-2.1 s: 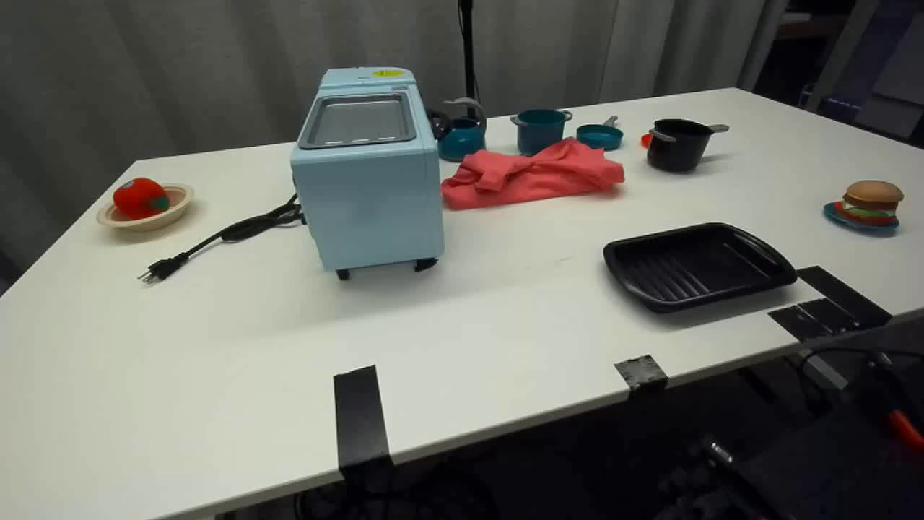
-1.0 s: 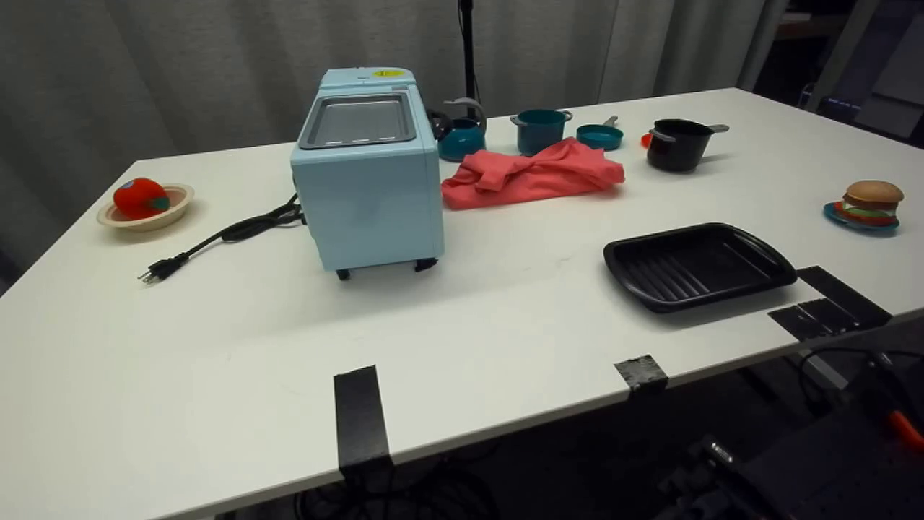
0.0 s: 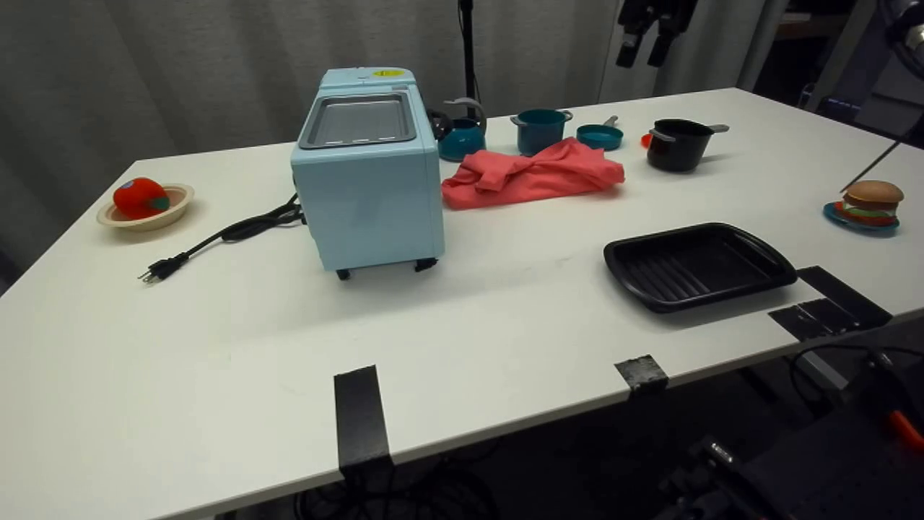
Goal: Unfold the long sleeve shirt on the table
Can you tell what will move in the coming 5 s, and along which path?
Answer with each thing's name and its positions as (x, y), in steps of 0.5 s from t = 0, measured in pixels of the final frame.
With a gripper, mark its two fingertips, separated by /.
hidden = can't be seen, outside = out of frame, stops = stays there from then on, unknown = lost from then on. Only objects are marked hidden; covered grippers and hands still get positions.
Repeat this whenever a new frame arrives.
gripper: (655, 66)/(627, 68) (610, 73)/(581, 76) (609, 72)/(580, 76) (584, 117)/(552, 125) (554, 153)/(519, 162) (532, 160)/(496, 165) (516, 160)/(479, 161) (509, 167)/(481, 165) (496, 165)/(490, 165) (483, 145)/(482, 145) (500, 130)/(499, 130)

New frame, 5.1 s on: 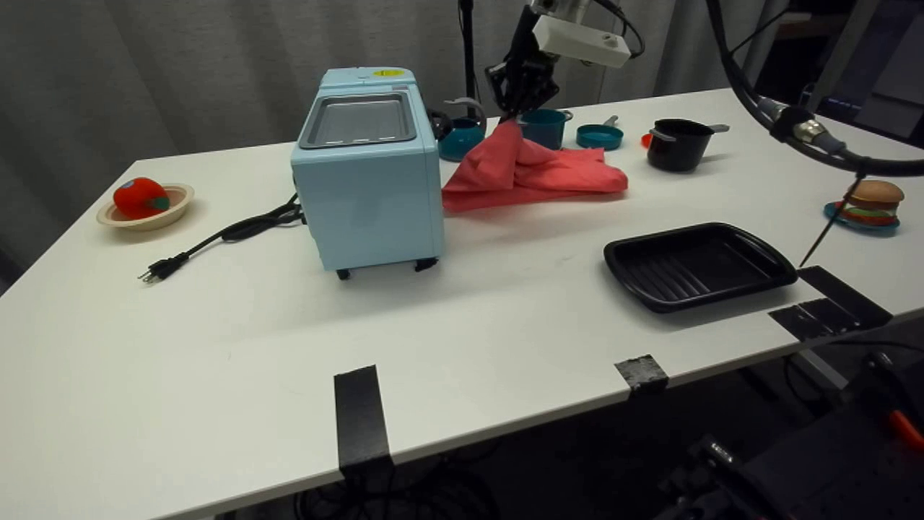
red long sleeve shirt: (527, 172) (542, 189) (549, 215) stops
gripper: (504, 132)/(503, 132) (551, 174)/(550, 174) (598, 219)/(585, 219) (599, 184)/(561, 186) (596, 155)/(556, 163) (586, 166)/(557, 179) (568, 161)/(544, 179) (544, 165)/(521, 183) (531, 175)/(519, 184) (524, 162)/(524, 162) (543, 158)/(537, 162)

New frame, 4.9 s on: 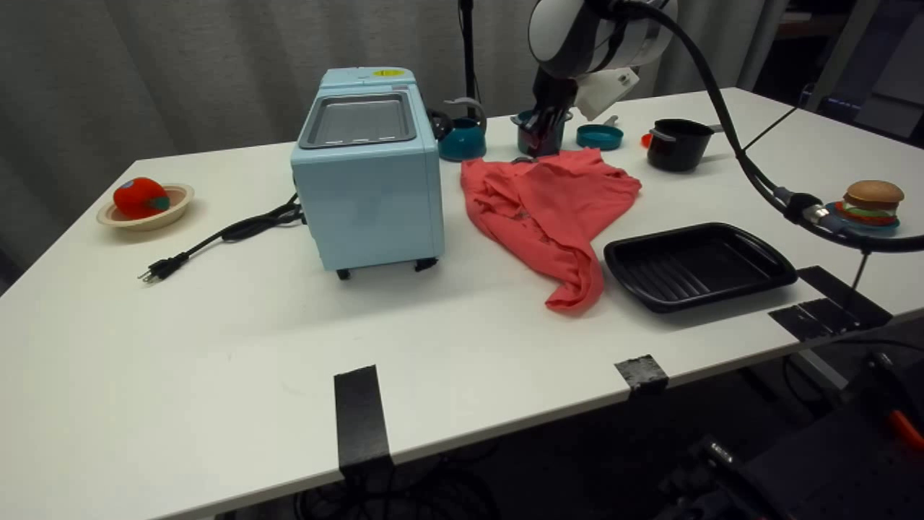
red long sleeve shirt: (549, 215) (549, 215) (549, 215) (549, 215) (549, 215) (551, 214) (559, 215) (584, 224) (602, 231) stops
gripper: (533, 154)/(532, 156) (556, 162)/(540, 174) (552, 158)/(527, 178) (545, 157)/(530, 168) (541, 175)/(540, 176) (544, 165)/(543, 166) (607, 144)/(606, 145) (725, 155)/(724, 156) (813, 154)/(793, 169) (782, 132)/(742, 159) (679, 131)/(641, 150)

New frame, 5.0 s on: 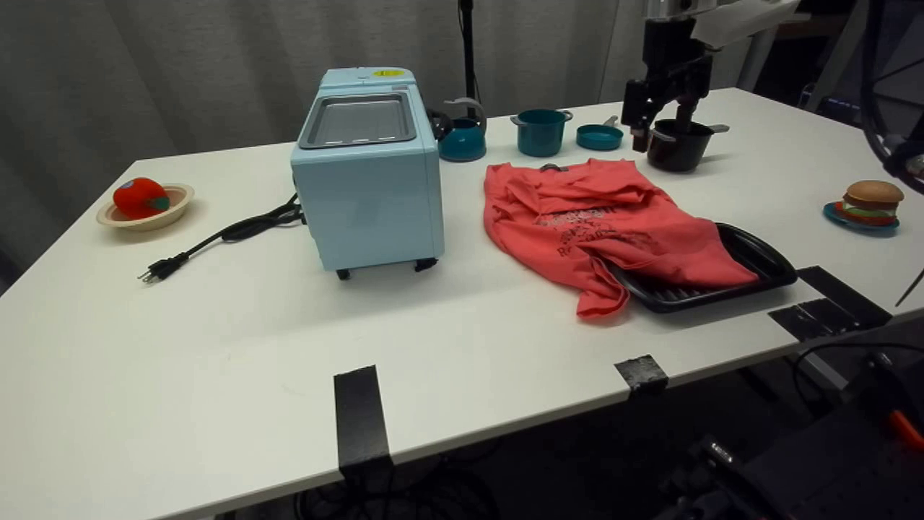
gripper: (679, 131)/(641, 150) (605, 158)/(570, 172) (563, 187)/(530, 199) (541, 194)/(509, 207) (523, 202)/(507, 208) (529, 192)/(501, 205) (524, 192)/(497, 204) (512, 194)/(501, 199) (508, 190)/(498, 195) (505, 190)/(504, 190) (509, 110)/(508, 110)

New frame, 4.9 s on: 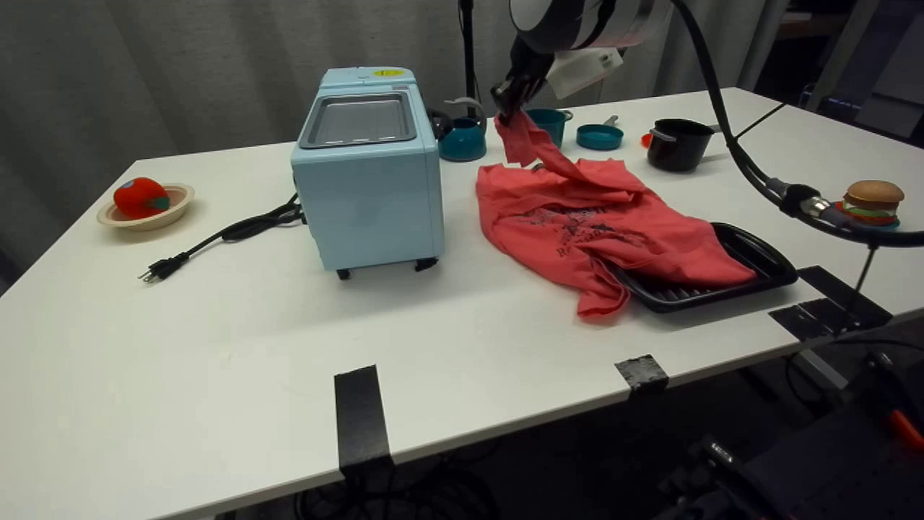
gripper: (504, 123)/(503, 123) (589, 55)/(587, 55) (690, 41)/(685, 44) (720, 48)/(687, 67) (691, 53)/(646, 75) (651, 101)/(609, 116) (639, 145)/(600, 157) (634, 169)/(596, 178) (616, 184)/(584, 191) (597, 187)/(587, 190) (569, 173)/(567, 174)

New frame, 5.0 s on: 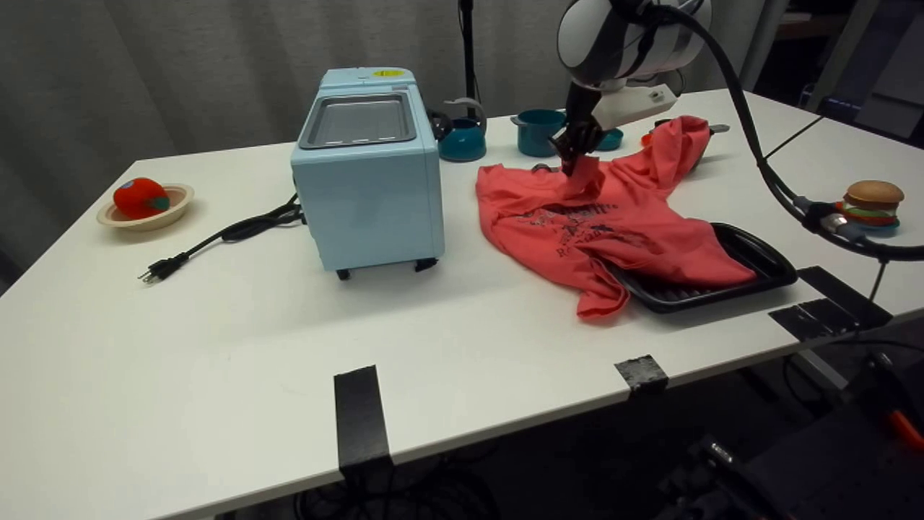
red long sleeve shirt: (608, 220) (605, 218) (601, 218) (599, 218) (593, 223) (588, 230) stops
gripper: (569, 173)/(567, 174) (516, 165)/(514, 166) (445, 172)/(443, 173) (448, 180)/(446, 180) (469, 189)/(467, 188) (493, 181)/(478, 170) (510, 157)/(487, 140) (537, 82)/(515, 76) (569, 4)/(542, 7) outside outside

